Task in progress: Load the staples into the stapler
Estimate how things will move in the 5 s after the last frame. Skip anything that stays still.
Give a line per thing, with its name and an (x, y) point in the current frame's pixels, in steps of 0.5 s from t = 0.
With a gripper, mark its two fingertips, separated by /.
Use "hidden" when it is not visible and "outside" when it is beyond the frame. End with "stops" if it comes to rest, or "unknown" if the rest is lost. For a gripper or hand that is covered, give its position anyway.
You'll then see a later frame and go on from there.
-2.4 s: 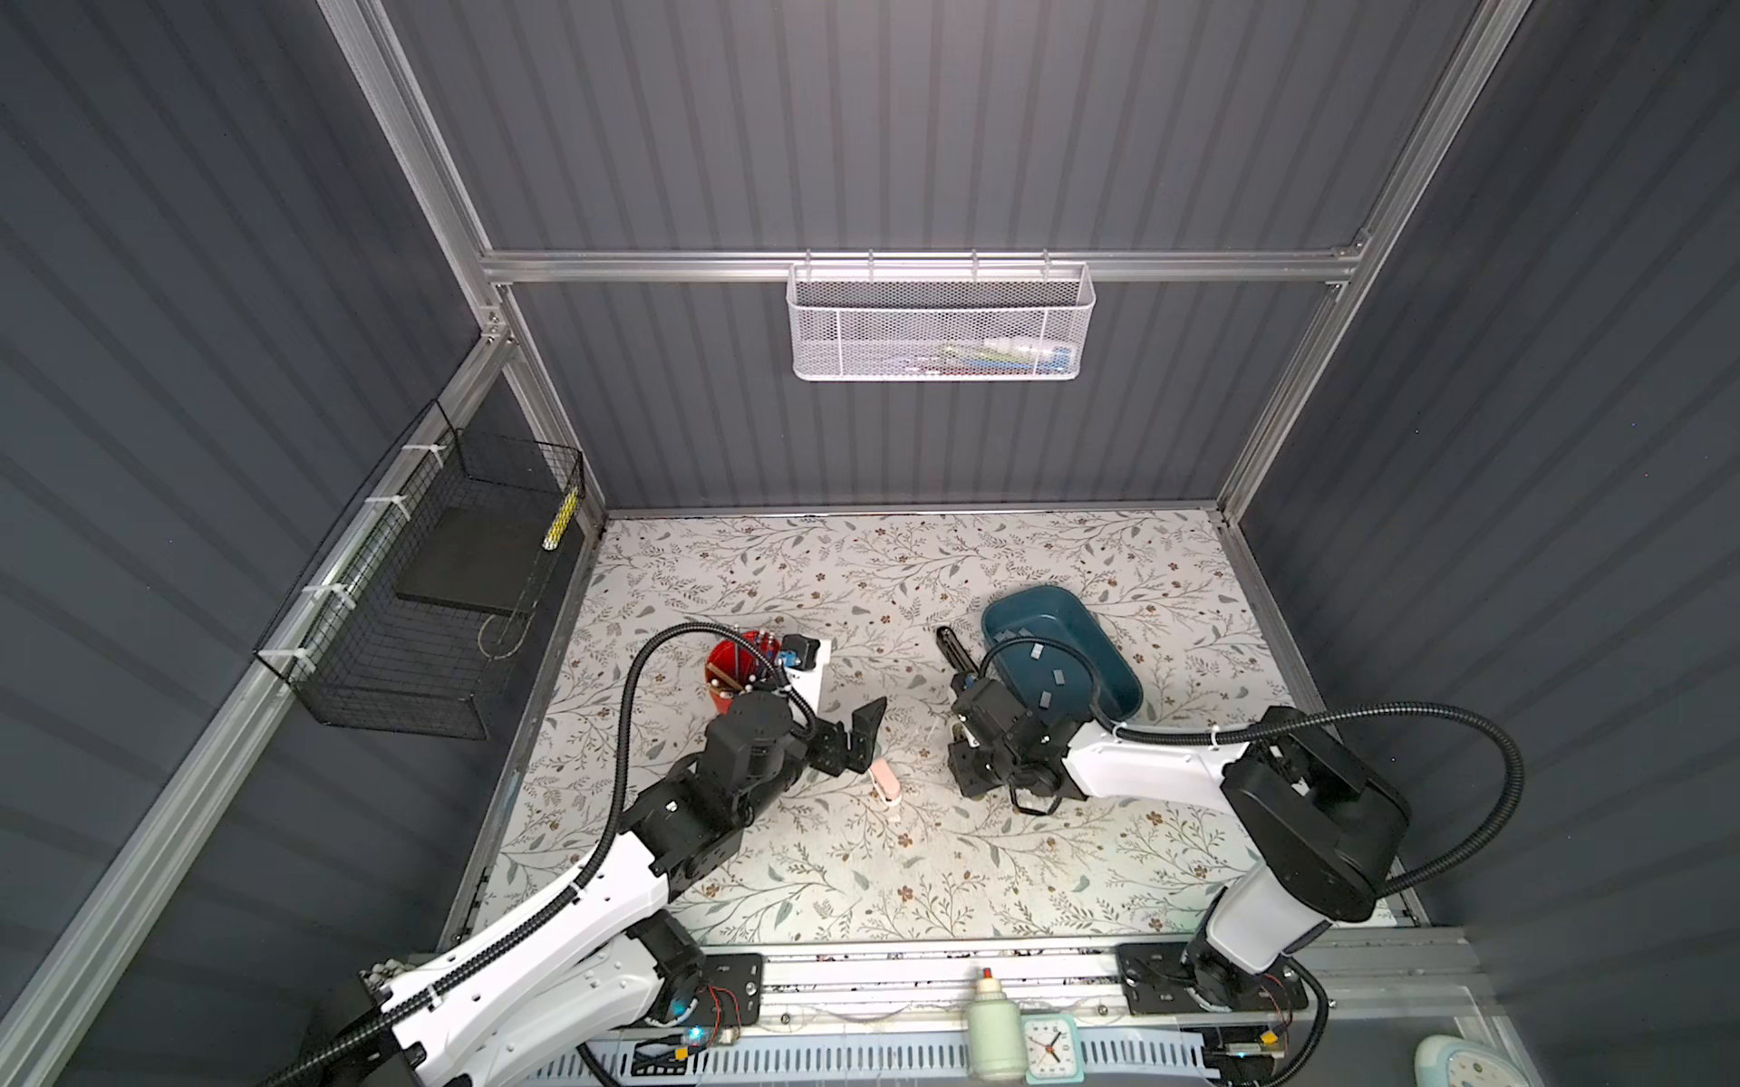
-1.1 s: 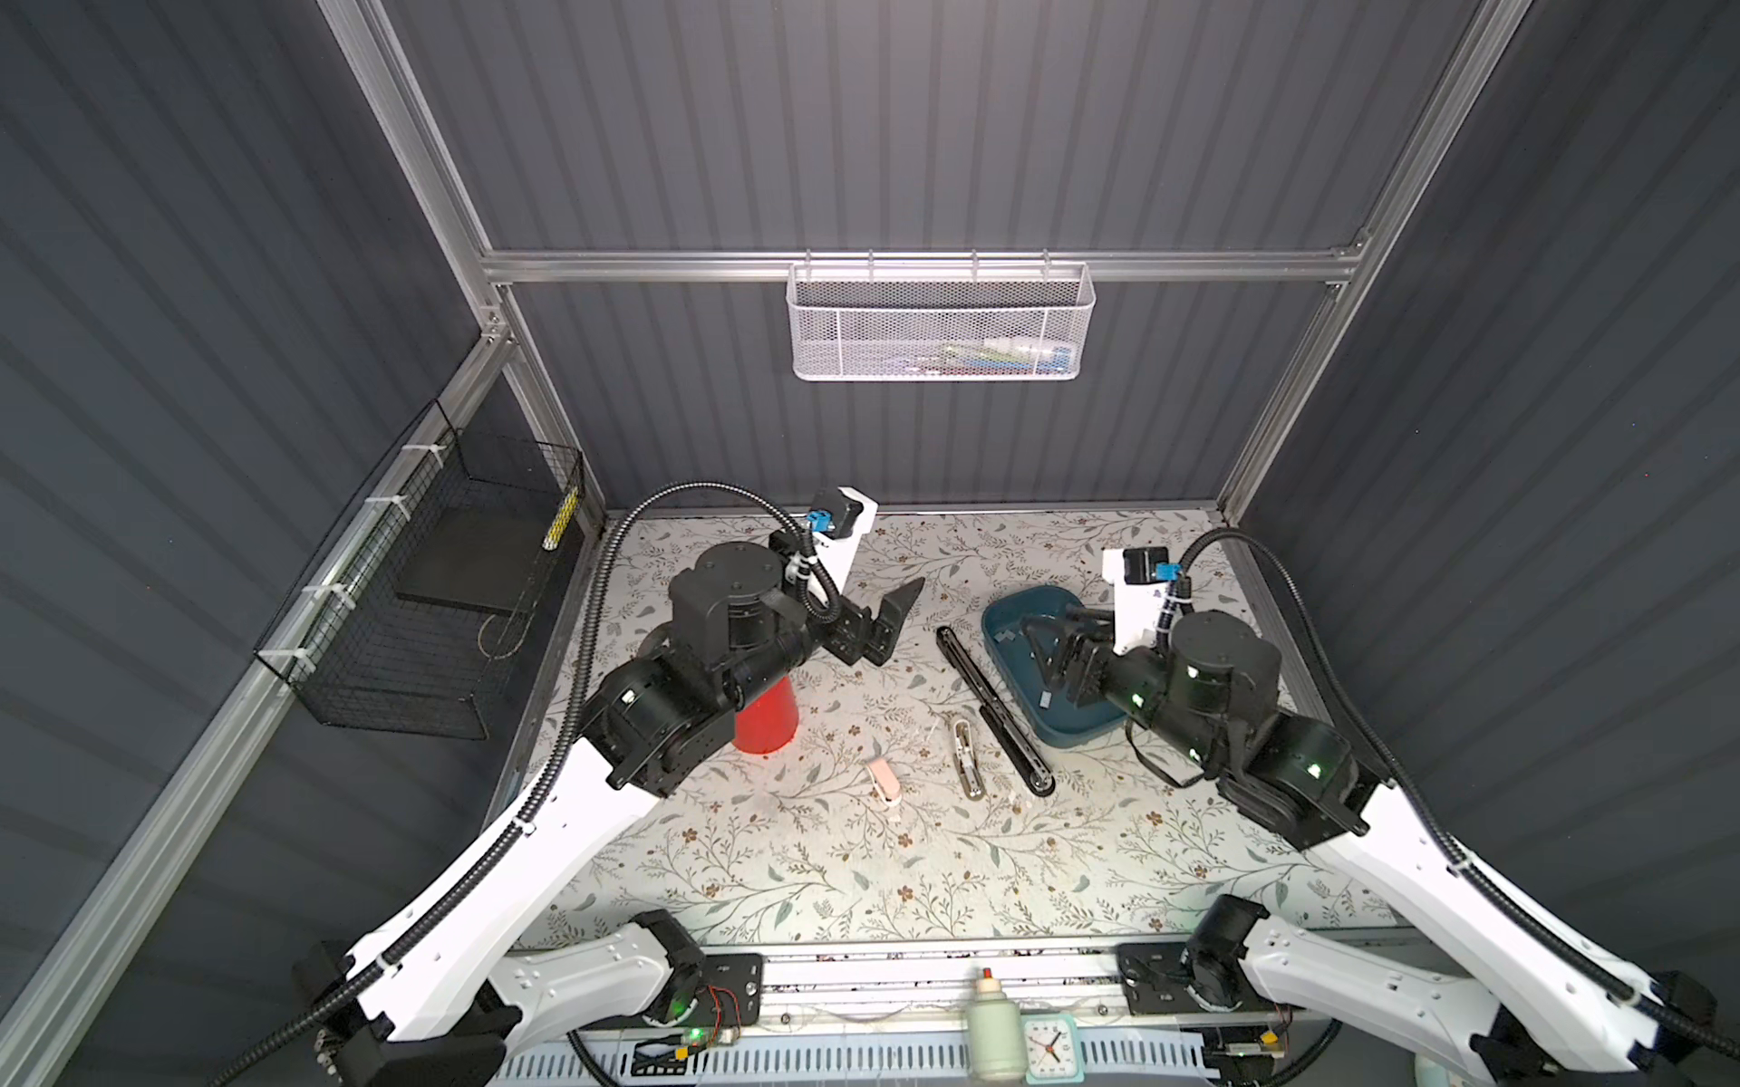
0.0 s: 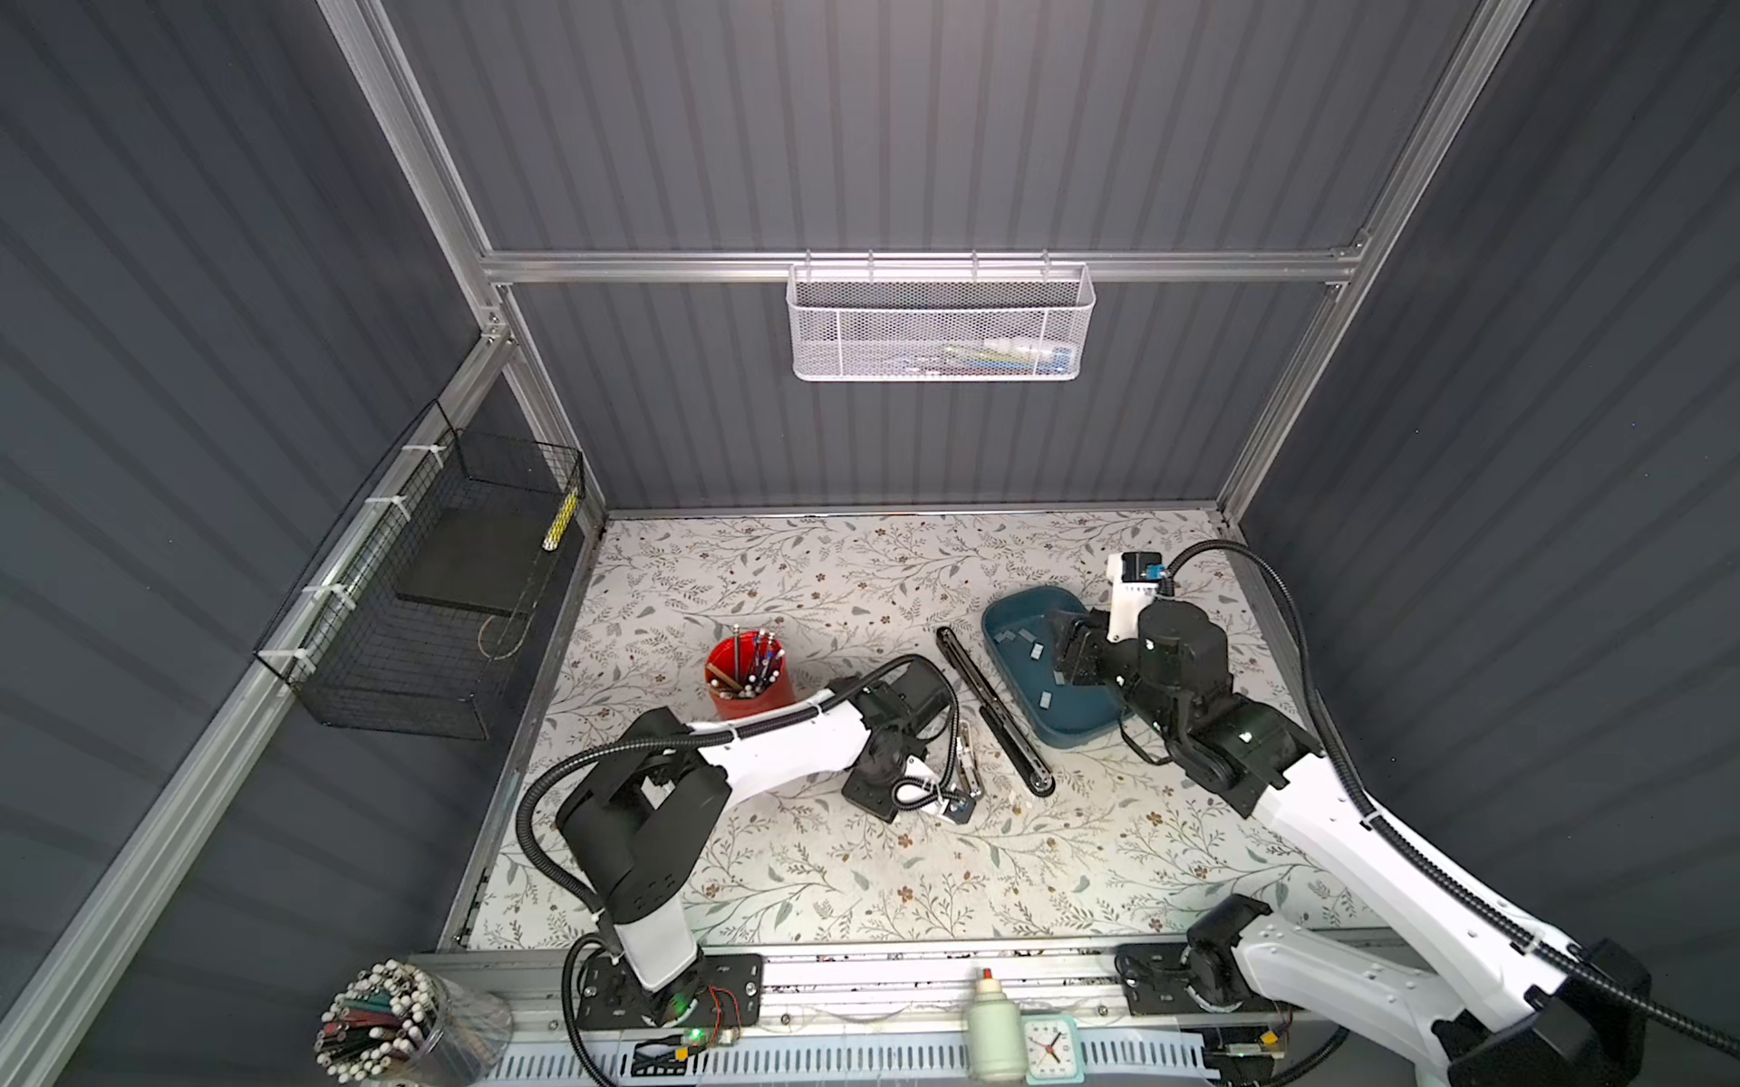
robot's left gripper: (904, 773)/(885, 810) (900, 767)/(883, 797) (896, 772)/(889, 786) (929, 650)/(930, 668) (948, 650)/(951, 668) (951, 653)/(954, 672) (940, 654)/(944, 672) (958, 660)/(960, 681) (956, 659)/(958, 678) (965, 712)/(961, 734) (967, 731)/(961, 752)
robot's right gripper: (1047, 613)/(1089, 614) (1039, 619)/(1081, 619) (1039, 619)/(1081, 619) (1037, 623)/(1078, 621) (986, 651)/(1012, 643) (966, 659)/(988, 651) (951, 660)/(966, 657) (954, 661)/(970, 659) (992, 675)/(1031, 654) (956, 742)/(978, 686) (935, 750)/(946, 711)

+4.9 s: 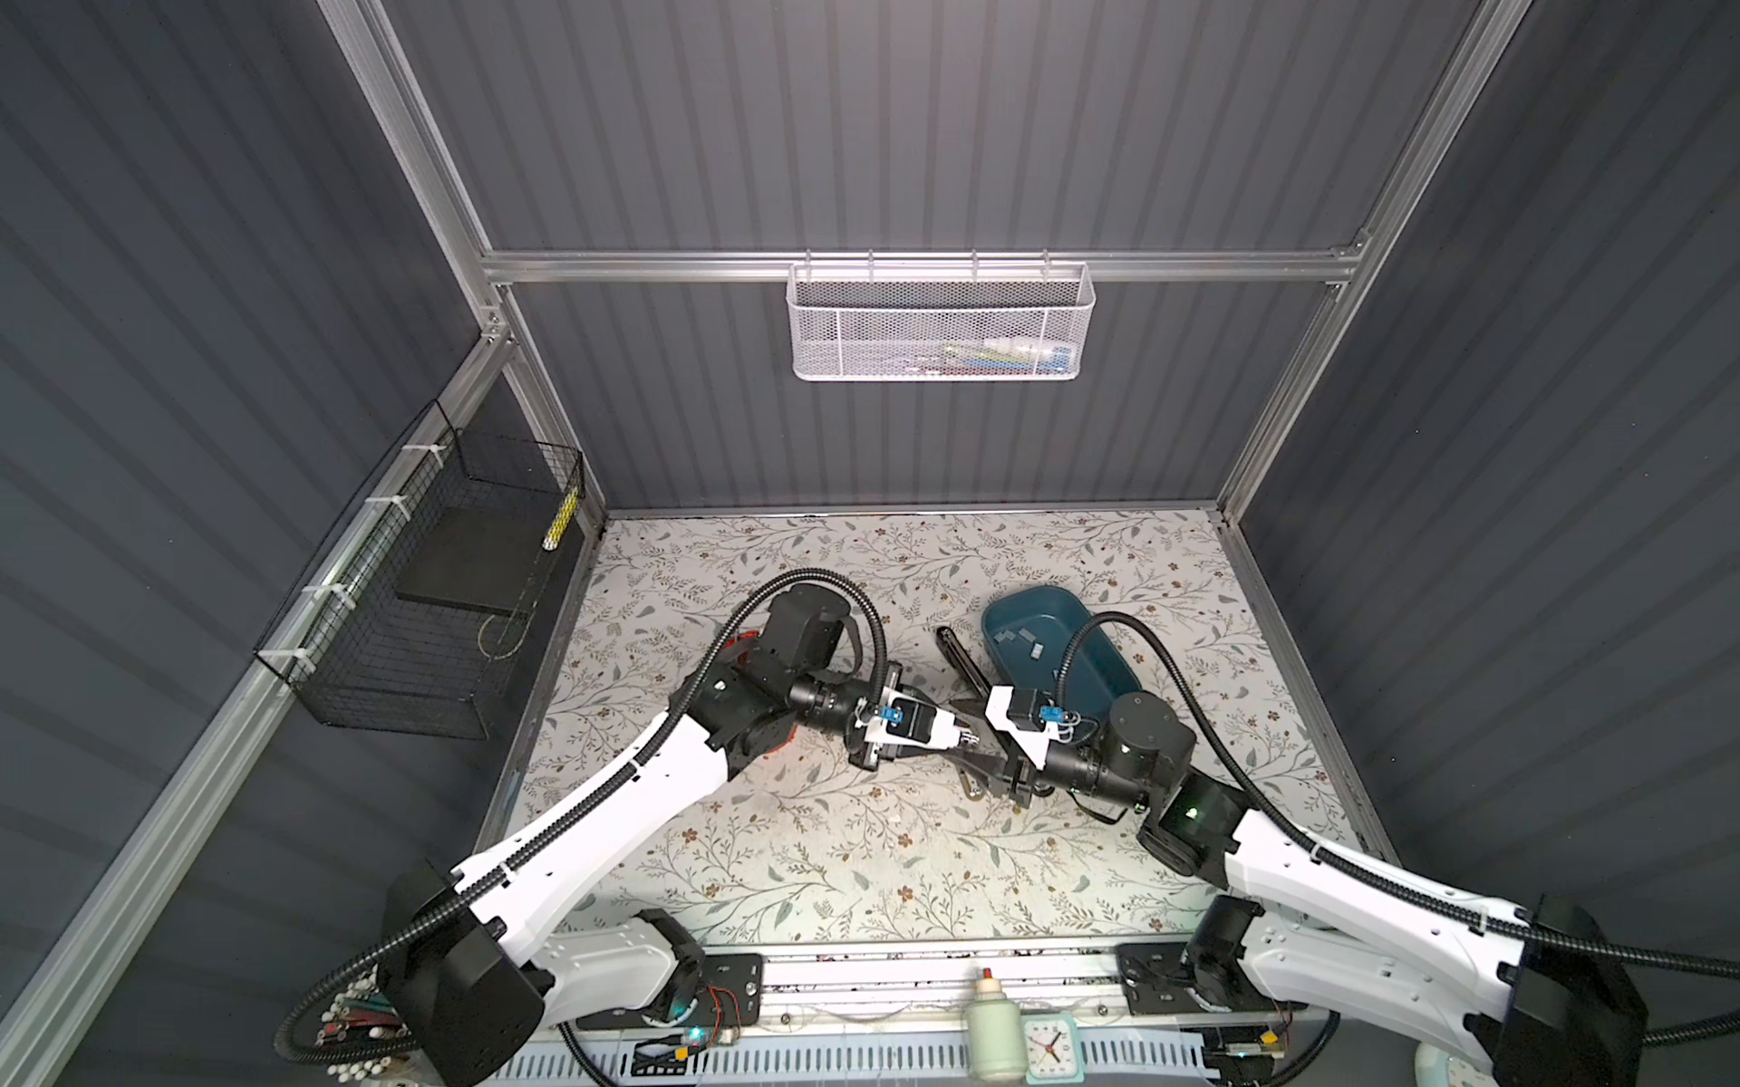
small pink stapler: hidden hidden hidden (936, 657) (932, 677) hidden hidden hidden hidden (903, 734) (903, 734)
robot's left gripper: (966, 729)/(961, 751) (967, 733)/(961, 754) (936, 612)/(955, 691) (765, 516)/(846, 556) (766, 519)/(845, 558) (771, 523)/(848, 564) (771, 522)/(848, 563) (771, 521)/(848, 563) (756, 507)/(840, 535) (718, 615)/(787, 591) (713, 708)/(787, 704)
robot's right gripper: (938, 750)/(951, 707) (934, 751)/(938, 730) (932, 704)/(941, 687) (932, 675)/(947, 668) (904, 708)/(919, 704) (891, 742)/(906, 737) (892, 736)/(908, 732) (886, 739)/(914, 732) (866, 731)/(913, 715) (983, 636)/(1032, 629) (1062, 649)/(1088, 653)

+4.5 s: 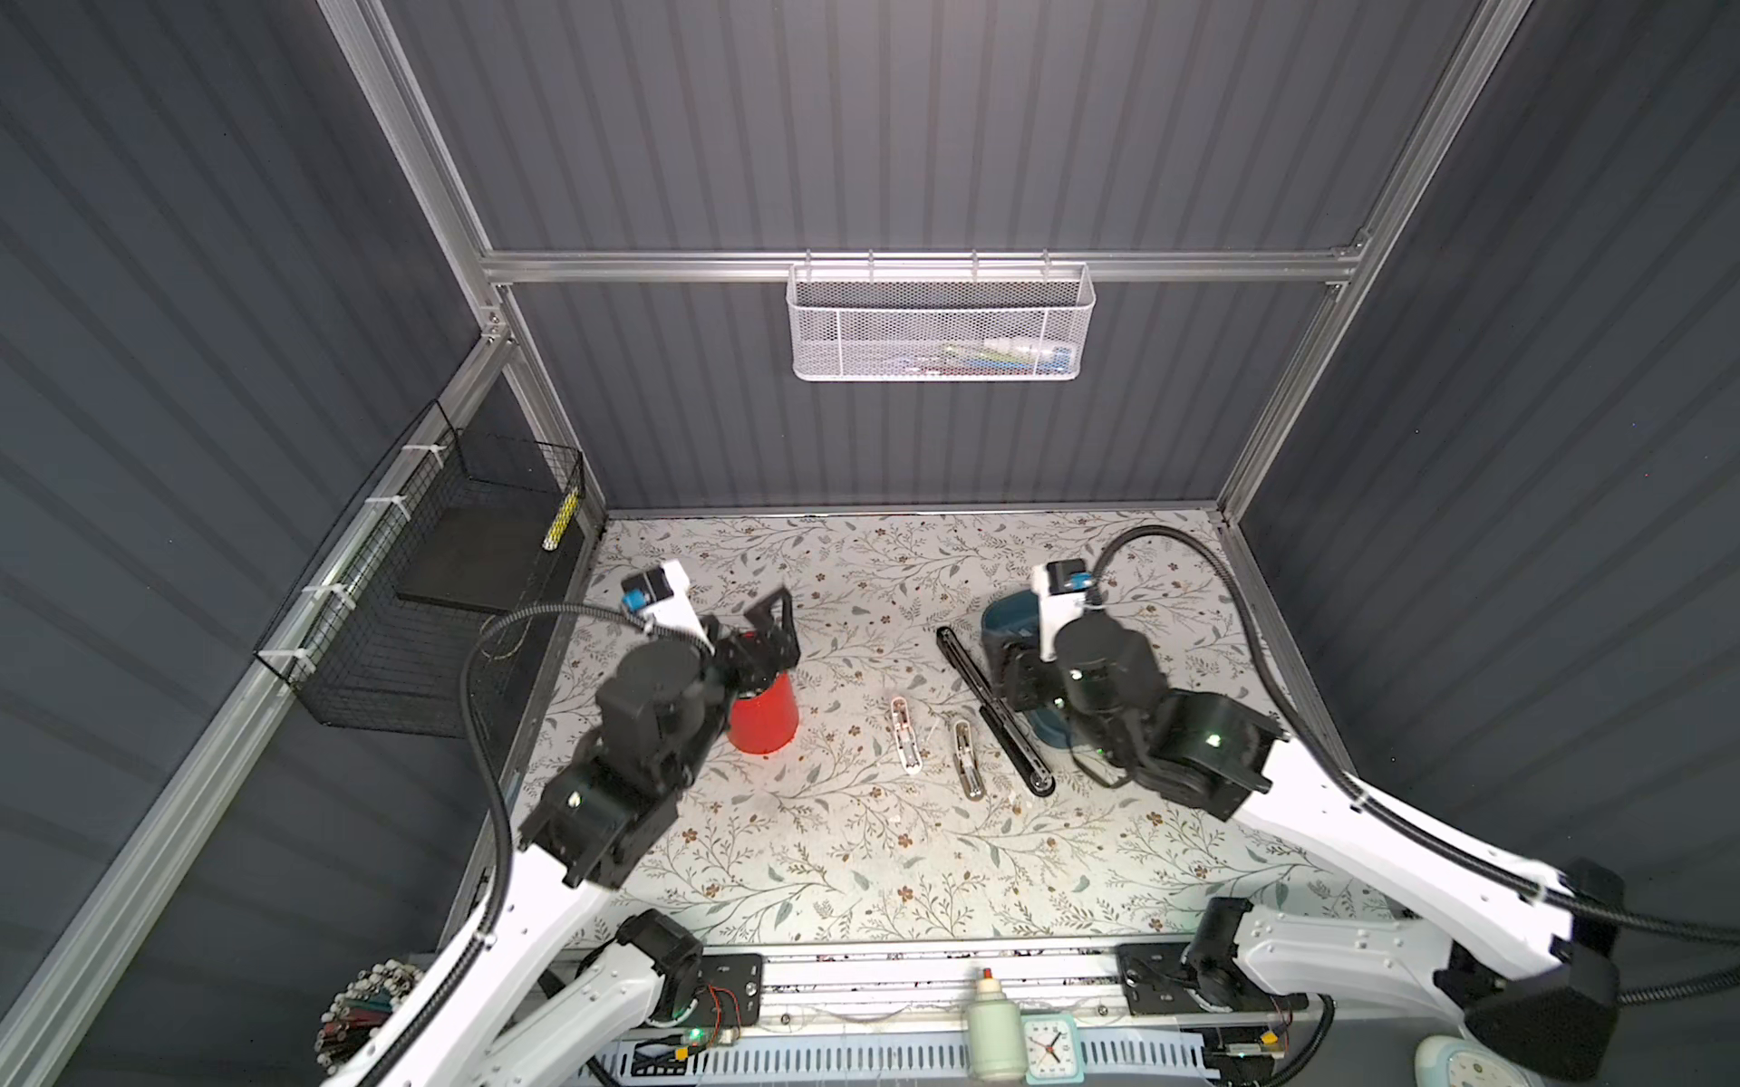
teal tray: (1060, 663) (1060, 663) (1060, 663) (1064, 691) (1069, 720) stops
robot's left gripper: (718, 616)/(787, 592) (713, 709)/(787, 704) (701, 710)/(776, 702) (704, 710)/(778, 704) (702, 715)/(776, 709) (697, 720)/(771, 711) (707, 703)/(780, 699) (723, 694)/(795, 693) (718, 692)/(792, 691) (715, 687)/(791, 688) (704, 689)/(781, 688)
robot's right gripper: (983, 635)/(1032, 629) (1062, 649)/(1088, 653) (1067, 696)/(1083, 697) (1075, 745)/(1091, 746) (1055, 785)/(1073, 786) (1064, 743)/(1092, 747) (1053, 662)/(1082, 666) (1047, 685)/(1071, 689) (1047, 695)/(1071, 699) (1046, 700)/(1065, 703) (1047, 694)/(1055, 696)

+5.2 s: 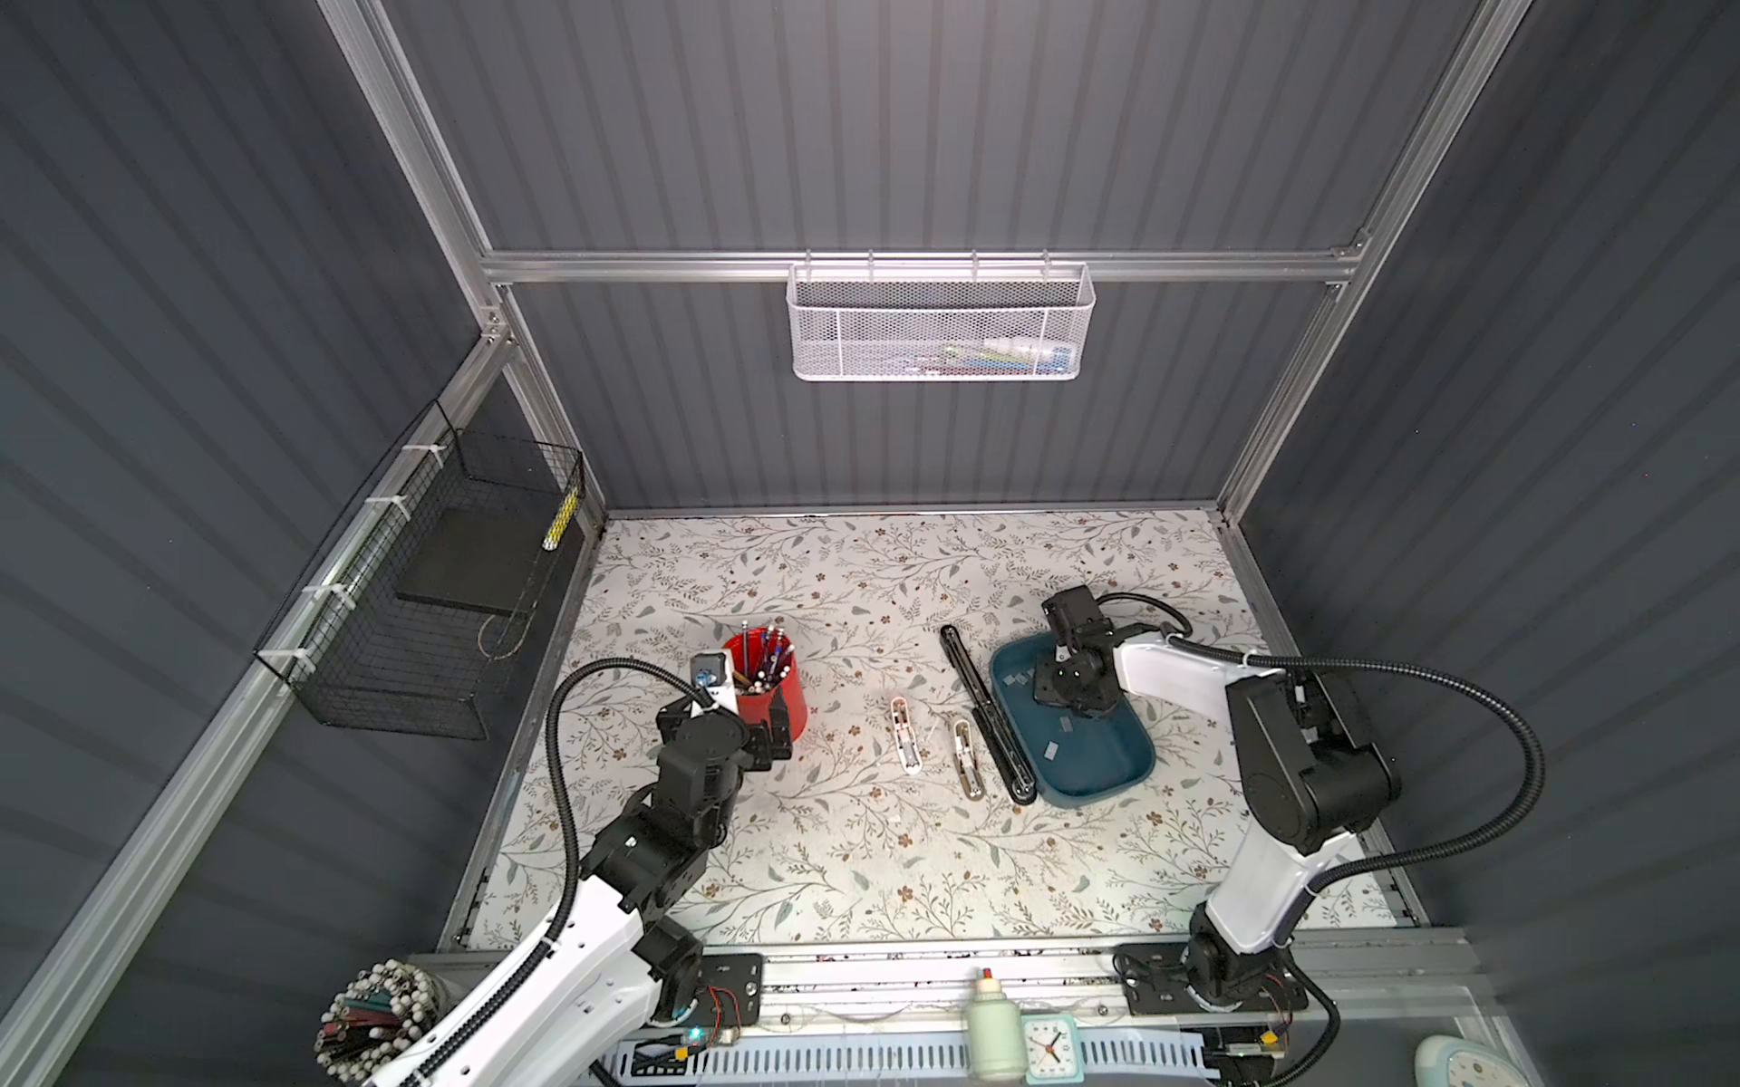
robot's left gripper: (701, 691)/(778, 690) (684, 711)/(762, 700) (718, 761)/(789, 750) (744, 780)/(809, 770) (740, 772)/(806, 762) stops
robot's right gripper: (1047, 694)/(1054, 696) (1053, 677)/(1059, 678) (1051, 676)/(1058, 676) (1016, 698)/(1022, 697) (990, 731)/(996, 729) (1006, 730)/(1012, 728) (1026, 744)/(1032, 743) (1032, 762)/(1039, 761) (1017, 771)/(1023, 769) (1010, 745)/(1016, 743) (999, 756)/(1005, 755)

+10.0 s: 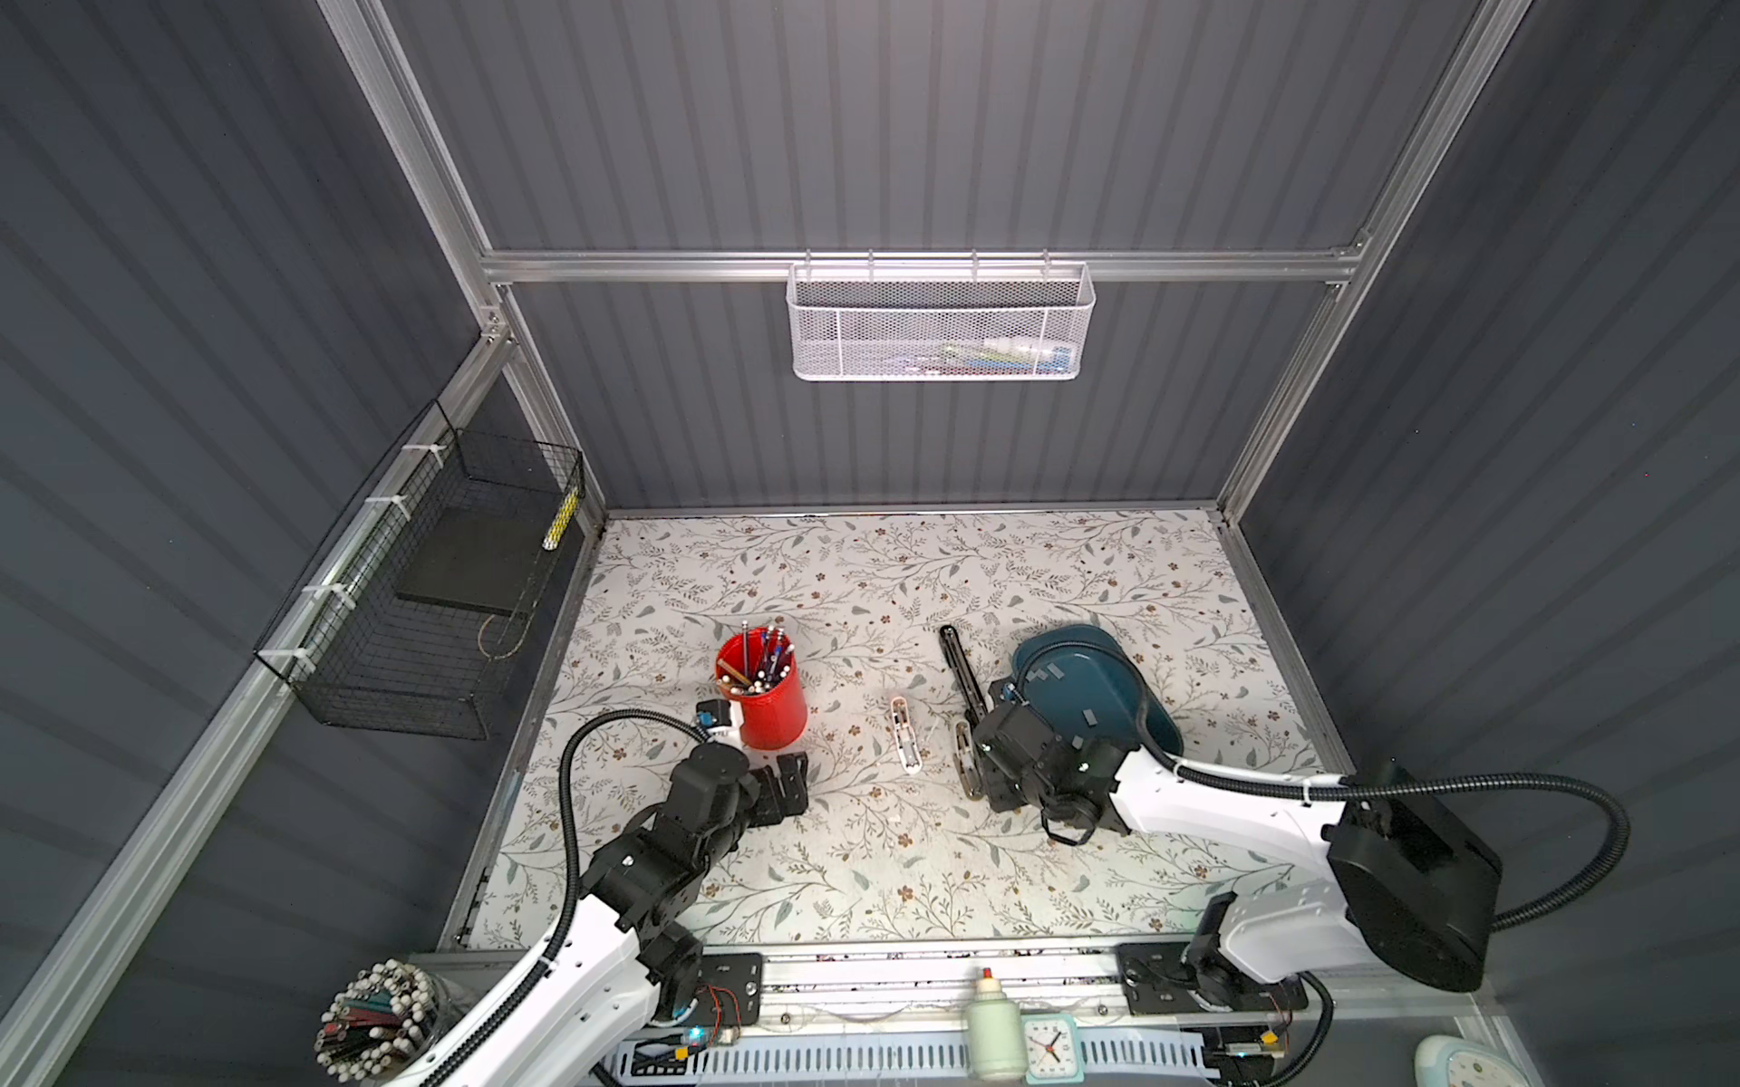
robot's left gripper: (738, 768)/(804, 758) (738, 768)/(804, 758) (738, 767)/(804, 758) (738, 768)/(804, 758) (739, 768)/(805, 758) (738, 767)/(804, 758) (729, 744)/(795, 733) (763, 713)/(826, 716) (743, 701)/(809, 704) (728, 705)/(795, 703) (703, 706)/(774, 698)
robot's right gripper: (992, 767)/(1010, 762) (992, 768)/(1012, 762) (996, 774)/(1019, 765) (985, 770)/(1014, 759) (991, 742)/(1031, 734) (1009, 671)/(1081, 681) (1083, 689)/(1129, 703) (1079, 732)/(1093, 736) (1044, 754)/(1056, 758) (1042, 726)/(1063, 731) (1062, 675)/(1083, 679)

